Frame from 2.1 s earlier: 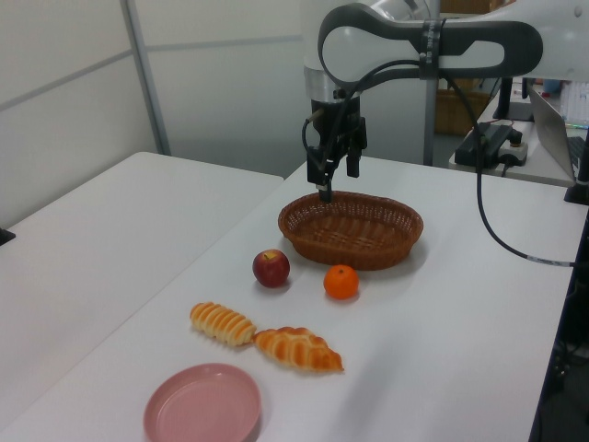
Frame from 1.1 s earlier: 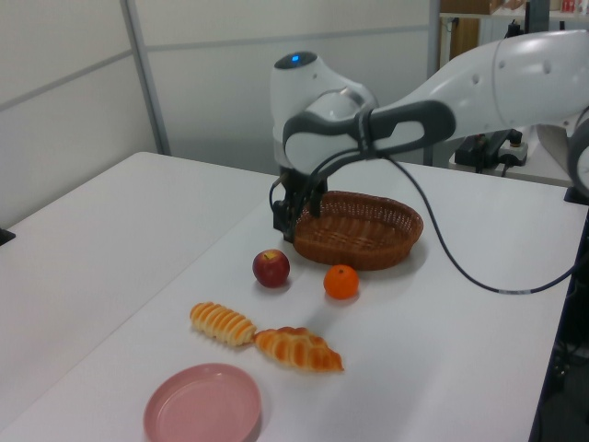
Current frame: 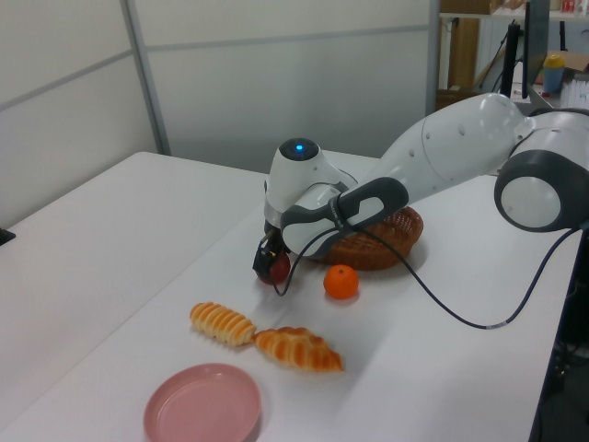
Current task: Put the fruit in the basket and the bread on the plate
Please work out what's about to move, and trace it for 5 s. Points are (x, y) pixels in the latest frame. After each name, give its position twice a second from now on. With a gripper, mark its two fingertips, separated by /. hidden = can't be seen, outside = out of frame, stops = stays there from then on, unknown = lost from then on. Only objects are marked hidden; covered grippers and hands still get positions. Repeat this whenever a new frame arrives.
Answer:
red apple: (272, 267) (270, 250) (275, 214) (297, 201) (325, 212) (350, 216) (351, 229) (354, 232) (359, 224) (361, 230) hidden
gripper: (287, 252)/(265, 276) (285, 242)/(263, 262) (284, 206)/(259, 225) (317, 177)/(290, 193) (346, 208)/(320, 224) (370, 202)/(346, 218) (361, 199)/(335, 216) (337, 197)/(311, 216) (318, 261)/(294, 286) (306, 308)/(285, 339) (305, 329)/(287, 360)

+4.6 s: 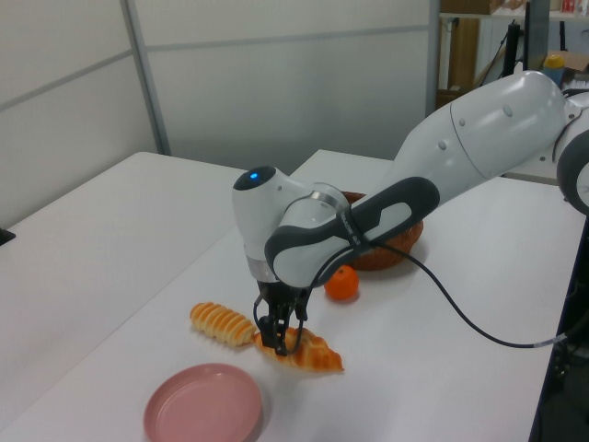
golden croissant: (298, 350) (298, 351) (298, 339) (272, 328) (240, 356) (228, 381) (224, 383) stops
gripper: (302, 319)/(283, 352) (306, 331)/(289, 360) (302, 335)/(295, 345) (279, 307)/(274, 313) (240, 347)/(233, 354) (229, 376)/(222, 383) (231, 358)/(209, 378) (244, 295)/(206, 319) (308, 266)/(276, 288) (364, 256)/(335, 278) (357, 271)/(329, 291)

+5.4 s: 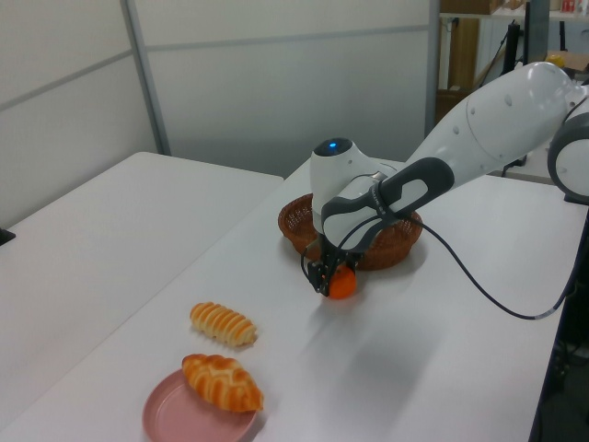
orange: (340, 282) (321, 255) (357, 222) (393, 214) (387, 227) (381, 229) (381, 229) (381, 229) hidden (381, 229) (381, 229)
striped bread roll: (223, 324) (223, 324) (223, 324) (223, 324) (223, 324) (223, 324) (223, 324) (223, 324) (222, 323) (213, 301) (200, 322)
gripper: (351, 276)/(327, 293) (332, 248)/(306, 264) (376, 196)/(351, 209) (407, 210)/(384, 225) (408, 200)/(381, 217) (336, 220)/(308, 238) (280, 282)/(249, 302) (249, 296)/(216, 314) (246, 325)/(220, 343) (227, 310)/(217, 316) (214, 323)/(207, 327)

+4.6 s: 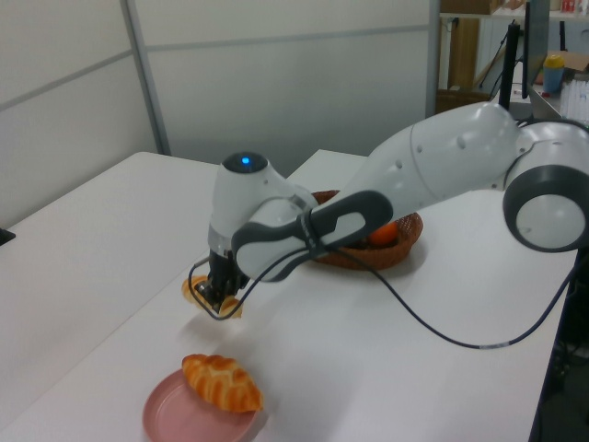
striped bread roll: (212, 297) (198, 326) (197, 381) (203, 391) (183, 424) stops
gripper: (227, 305)/(218, 310) (213, 335)/(206, 340) (213, 386)/(207, 391) (226, 389)/(211, 407) (222, 353)/(187, 390) (277, 242)/(242, 269) (359, 173)/(329, 194) (356, 186)/(328, 208) (353, 190)/(326, 212) (355, 189)/(327, 211) (367, 179)/(338, 200)

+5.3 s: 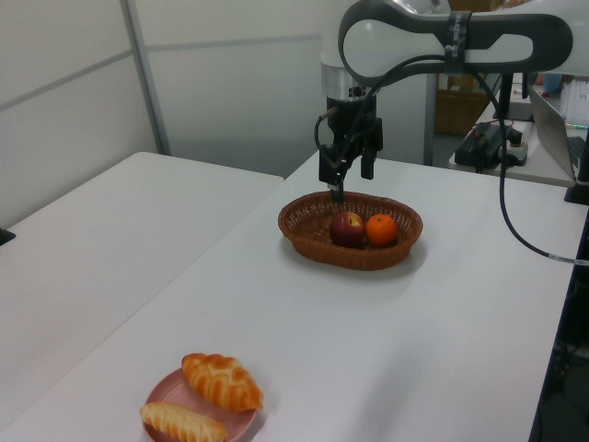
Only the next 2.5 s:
gripper: (367, 179)/(339, 200) (365, 182)/(337, 204) (365, 187)/(337, 208) (357, 204)/(330, 226) (355, 201)/(328, 223) (361, 182)/(333, 203)

